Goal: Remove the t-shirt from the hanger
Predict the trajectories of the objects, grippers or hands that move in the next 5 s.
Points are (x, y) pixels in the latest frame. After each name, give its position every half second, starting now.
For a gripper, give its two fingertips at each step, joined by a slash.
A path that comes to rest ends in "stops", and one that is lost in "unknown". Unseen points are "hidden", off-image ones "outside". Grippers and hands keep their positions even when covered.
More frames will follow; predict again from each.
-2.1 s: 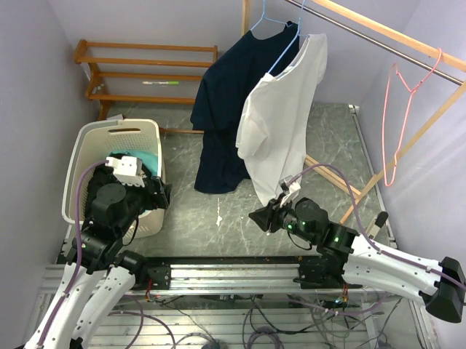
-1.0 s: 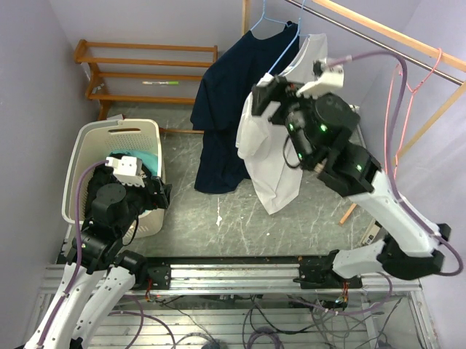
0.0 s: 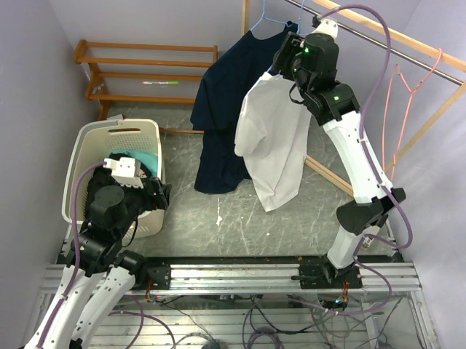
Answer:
white t-shirt: (280, 124) (284, 125) (290, 129) (294, 129) (296, 125) (290, 153) (244, 198) (244, 198) (244, 198) (240, 198) (239, 198)
light blue hanger: (292, 52) (298, 51) (307, 52) (312, 52) (309, 56) (277, 100) (239, 176) (239, 173) (239, 176) (237, 173) (234, 169)
robot's left gripper: (145, 181)/(170, 184) (145, 181)/(170, 184) (145, 181)/(170, 184) (144, 181)/(170, 184) (143, 181)/(169, 186) (161, 158)/(184, 176) (196, 167)/(200, 196) (213, 170)/(211, 194) (206, 166)/(204, 195) (220, 159)/(220, 173) (218, 168)/(218, 168)
robot's right gripper: (276, 55)/(293, 61) (277, 58)/(284, 61) (299, 71)/(302, 72) (310, 58)/(312, 59) (306, 73)/(307, 73) (285, 129)/(286, 128) (265, 190)/(265, 189) (264, 187)/(264, 186) (264, 189)/(264, 188) (262, 187)/(262, 186) (260, 185)/(259, 181)

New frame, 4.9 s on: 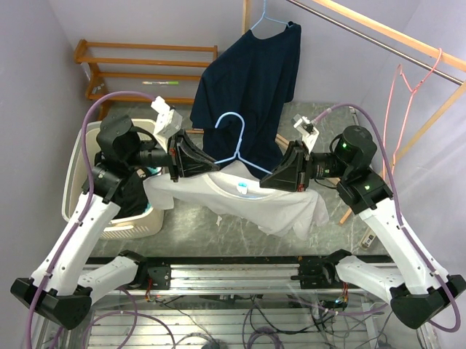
white t-shirt: (240, 198) (226, 200) (219, 204) (214, 205) (215, 204) (215, 202) (208, 205) (195, 215) (202, 215) stops
light blue hanger: (234, 169) (229, 171) (224, 174) (220, 176) (220, 175) (221, 169) (223, 167) (232, 175) (243, 175) (249, 184) (249, 185)
robot's left gripper: (219, 168)/(219, 168) (208, 172)/(208, 172) (201, 175)/(201, 175) (200, 176)/(200, 176) (198, 178)/(198, 178) (198, 175)/(198, 175) (196, 167)/(196, 167) (214, 175)/(214, 175) (225, 176)/(225, 176) (229, 182)/(229, 182) (229, 184)/(229, 184)
robot's right gripper: (260, 185)/(260, 182) (270, 180)/(276, 172) (278, 191)/(285, 181) (279, 199)/(286, 187) (290, 186)/(291, 185) (301, 179)/(302, 179) (293, 185)/(298, 184) (296, 203)/(299, 190) (276, 192)/(279, 182) (288, 191)/(291, 179) (281, 191)/(283, 183)

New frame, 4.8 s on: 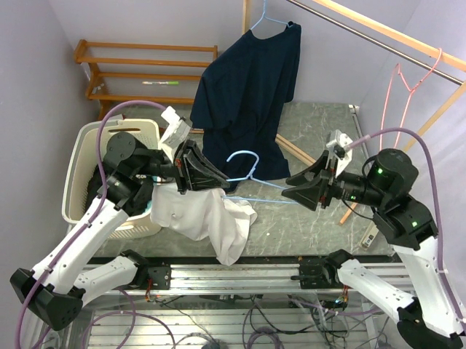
light blue hanger: (248, 186) (252, 183) (261, 176) (317, 130) (347, 101) (360, 93) (366, 92) (369, 90) (365, 88) (364, 87) (367, 89)
robot's left gripper: (229, 184)/(229, 184) (232, 171)/(231, 178) (198, 153)/(216, 172) (175, 169)/(197, 183) (173, 173)/(195, 186) (177, 175)/(198, 188) (176, 175)/(197, 189) (186, 179)/(206, 192) (205, 194)/(224, 203) (204, 212)/(227, 219) (201, 218)/(223, 224)
robot's right gripper: (282, 191)/(285, 180) (283, 190)/(283, 189) (288, 189)/(289, 188) (325, 145)/(326, 146) (344, 123)/(346, 123) (356, 114)/(358, 115) (347, 110)/(348, 111) (329, 125)/(347, 129) (296, 190)/(310, 181) (288, 207)/(300, 199) (287, 208)/(299, 201)

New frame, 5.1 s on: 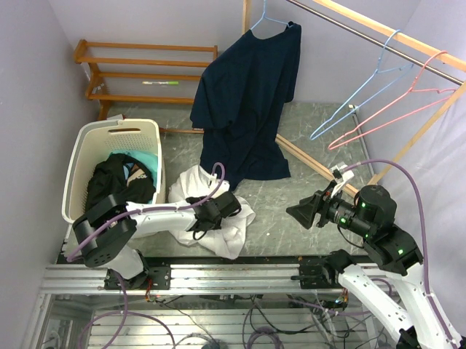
white t-shirt: (209, 213) (192, 160) (118, 154) (123, 185) stops
navy t-shirt: (244, 109) (244, 109) (243, 108) (244, 109) (244, 109) (244, 109) (244, 109) (261, 109) (268, 119) (267, 119) (266, 115)
light blue hanger: (260, 35) (260, 35) (260, 35) (260, 35) (260, 35) (260, 35) (260, 35) (275, 32) (287, 36) (288, 36) (291, 33)
robot's left gripper: (209, 219)/(214, 220) (181, 149)/(181, 149) (105, 130)/(110, 129) (105, 176)/(135, 168) (122, 176)/(150, 171) (121, 176)/(149, 172) (122, 176)/(150, 172) (124, 176)/(152, 172) (127, 176)/(154, 173) (138, 175)/(165, 175) (140, 174)/(167, 176)
robot's right gripper: (287, 208)/(299, 201) (286, 207)/(298, 200) (284, 205)/(296, 199) (270, 197)/(279, 191) (199, 122)/(219, 114) (223, 52)/(253, 59) (217, 39)/(247, 49) (236, 62)/(251, 65) (280, 59)/(284, 60) (280, 61)/(282, 61) (290, 46)/(291, 46)

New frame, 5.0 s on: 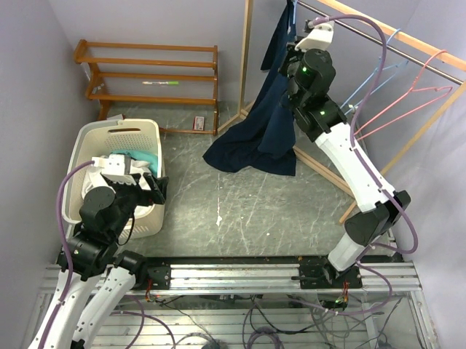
navy t-shirt: (266, 115) (264, 124) (261, 159) (276, 202) (272, 208) (262, 211) (260, 213) (241, 216) (225, 217) (220, 217) (225, 210)
light blue hanger: (291, 33) (283, 56) (252, 122) (251, 186) (243, 195) (237, 198) (236, 200) (220, 201) (209, 195) (204, 189) (195, 186)
robot's left gripper: (140, 174)/(167, 176) (143, 173)/(169, 177) (154, 171)/(178, 181) (184, 169)/(197, 194) (201, 176)/(205, 204) (208, 172)/(210, 199) (230, 197)/(231, 207) (206, 190)/(209, 201) (194, 181)/(199, 193) (192, 175)/(197, 187) (183, 176)/(189, 187)
robot's right gripper: (290, 46)/(291, 46) (287, 81)/(288, 82) (278, 146)/(279, 146) (287, 201)/(287, 200) (284, 212)/(284, 210) (276, 214)/(276, 213) (275, 213)/(275, 212) (279, 217)/(281, 206) (286, 225)/(288, 208) (281, 217)/(282, 215) (313, 187)/(314, 187)

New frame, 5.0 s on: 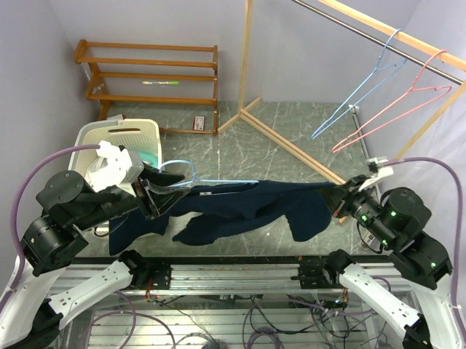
navy t-shirt: (226, 209) (229, 213) (225, 214) (215, 219) (205, 224) (206, 221) (189, 223) (188, 224) (191, 225) (209, 220) (211, 222)
light blue hanger: (194, 185) (182, 186) (168, 190) (175, 194) (185, 198) (176, 199) (165, 200) (174, 199) (183, 199) (192, 196) (192, 196)
robot's left gripper: (183, 176)/(189, 187) (169, 177)/(177, 187) (155, 181)/(162, 192) (173, 185)/(179, 196) (175, 187)/(181, 199) (166, 188)/(172, 200) (151, 189)/(158, 200) (167, 189)/(172, 200) (171, 188)/(176, 200) stops
robot's right gripper: (318, 186)/(319, 185) (331, 190)/(332, 191) (332, 198)/(333, 199) (290, 212)/(299, 197) (272, 218)/(274, 210) (303, 190)/(304, 189) (293, 210)/(302, 203) (278, 229)/(281, 200) (260, 219)/(261, 214) (289, 194)/(290, 193) (294, 199)/(295, 199)

